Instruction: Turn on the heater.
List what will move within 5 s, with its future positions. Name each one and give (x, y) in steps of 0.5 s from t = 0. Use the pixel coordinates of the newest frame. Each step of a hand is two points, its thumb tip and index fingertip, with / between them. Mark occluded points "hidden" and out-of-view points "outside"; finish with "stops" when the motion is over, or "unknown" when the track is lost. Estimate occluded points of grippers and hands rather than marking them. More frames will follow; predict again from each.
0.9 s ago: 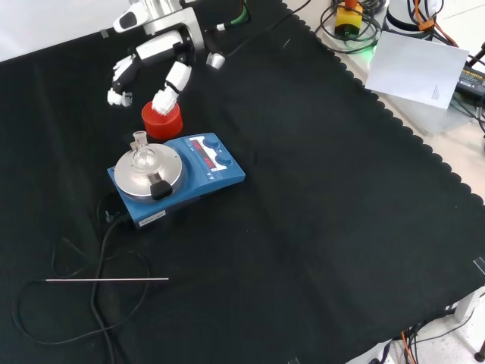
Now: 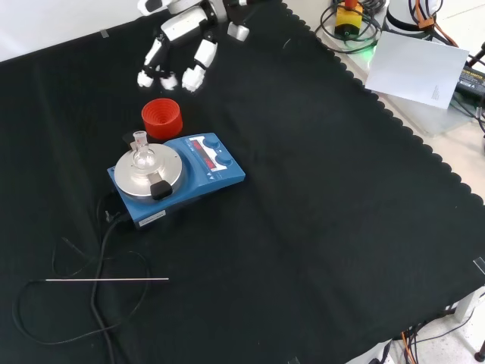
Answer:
white robot hand: (189, 86)/(143, 82) (214, 83)/(170, 85) (238, 92)/(199, 100) (248, 103)/(211, 117) (254, 115)/(219, 133) (259, 121)/(225, 140) (261, 128)/(227, 149) (261, 133)/(227, 153) (260, 135)/(227, 155) stops

